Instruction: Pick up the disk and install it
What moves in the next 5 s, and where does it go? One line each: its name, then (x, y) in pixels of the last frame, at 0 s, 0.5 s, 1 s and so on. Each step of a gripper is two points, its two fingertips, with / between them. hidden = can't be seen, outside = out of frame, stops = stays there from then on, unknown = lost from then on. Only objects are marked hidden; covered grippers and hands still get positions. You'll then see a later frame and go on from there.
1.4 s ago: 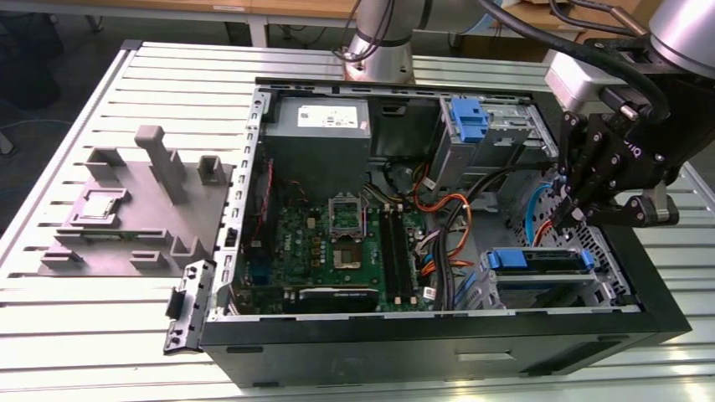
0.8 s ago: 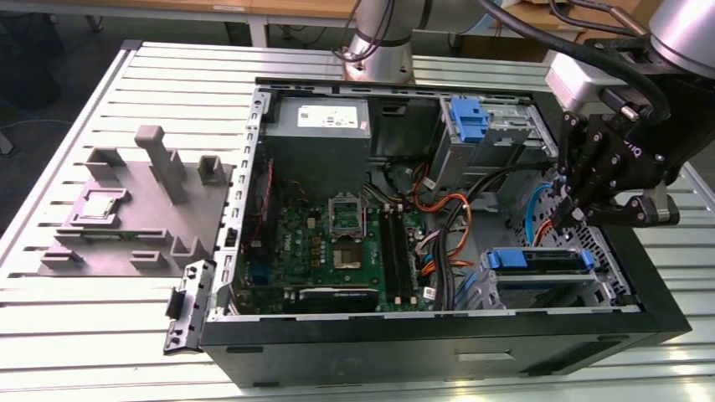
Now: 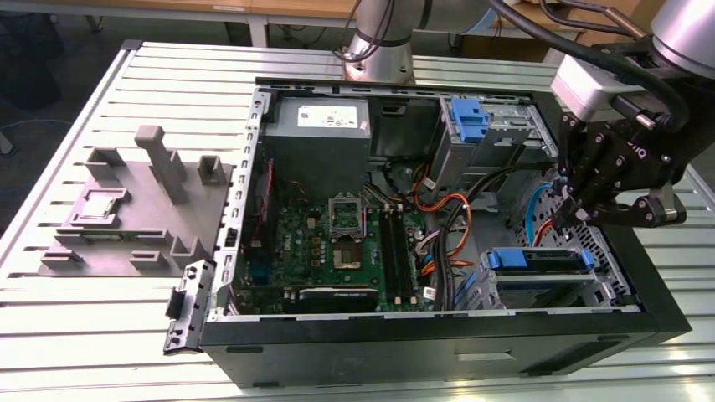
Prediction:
multicolored power cable with black connector: (547, 226) (551, 224) (555, 222) (559, 221) (563, 219) stops
gripper: (566, 221)/(566, 221) (569, 218)/(569, 218) (573, 216)/(573, 216) (576, 212)/(576, 212) (580, 208)/(580, 208) (581, 208)/(581, 209) (593, 208)/(593, 208) stops

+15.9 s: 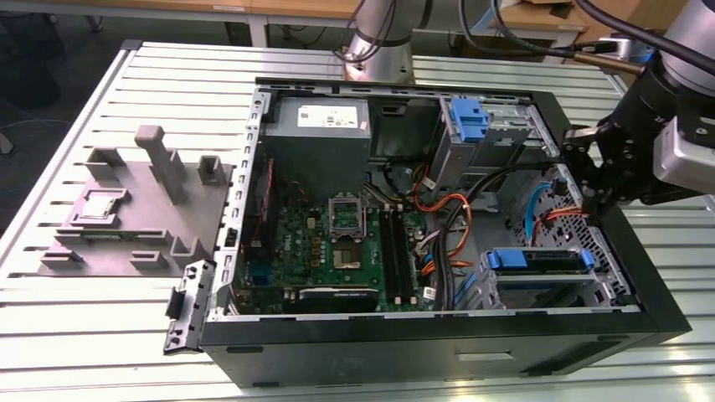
multicolored power cable with black connector: (557, 212) (554, 213) (555, 214) (553, 214) (549, 214) stops
gripper: (592, 207)/(599, 209) (587, 208)/(594, 210) (588, 210)/(595, 213) (587, 212)/(594, 215) (579, 212)/(586, 215) (580, 213)/(586, 216) (577, 214)/(584, 218) stops

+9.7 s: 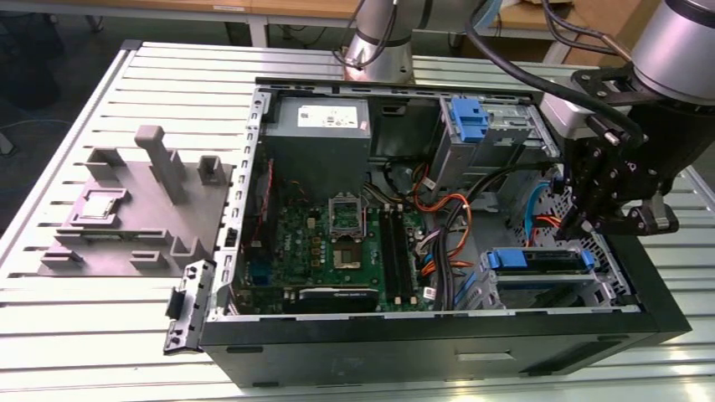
gripper: (573, 228)/(577, 234) (573, 229)/(577, 235) (573, 230)/(576, 236) (573, 231)/(576, 237) (574, 235)/(577, 240) (573, 237)/(576, 242) (573, 239)/(576, 245) (572, 240)/(575, 246) stops

